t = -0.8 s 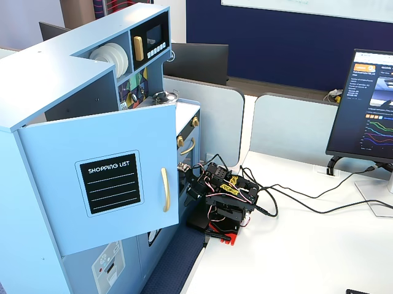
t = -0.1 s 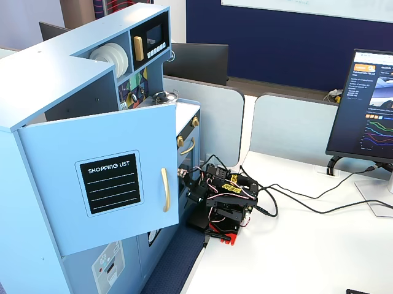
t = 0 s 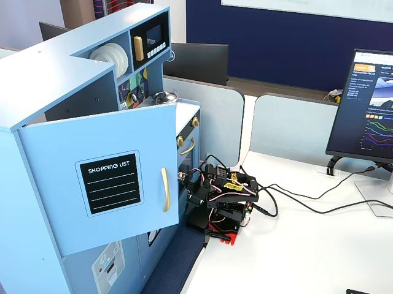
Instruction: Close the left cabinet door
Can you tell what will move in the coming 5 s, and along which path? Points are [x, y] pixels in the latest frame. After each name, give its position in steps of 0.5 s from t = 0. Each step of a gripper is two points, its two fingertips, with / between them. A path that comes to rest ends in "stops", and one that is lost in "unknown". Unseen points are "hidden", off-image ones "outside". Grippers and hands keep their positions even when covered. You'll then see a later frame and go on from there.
blue cabinet door with shopping list: [106, 176] [106, 176] [106, 176] [106, 176] [105, 175] [103, 172] [92, 164] [81, 159] [77, 158] stops
black robot gripper: [184, 212]/[187, 214] [186, 201]/[192, 205] [189, 193]/[197, 199] [195, 201]/[203, 207] [194, 214]/[202, 220] [166, 208]/[174, 215] [140, 189]/[146, 197] [121, 168]/[124, 176] [126, 161]/[128, 169] [151, 168]/[152, 174] [176, 184]/[177, 188]

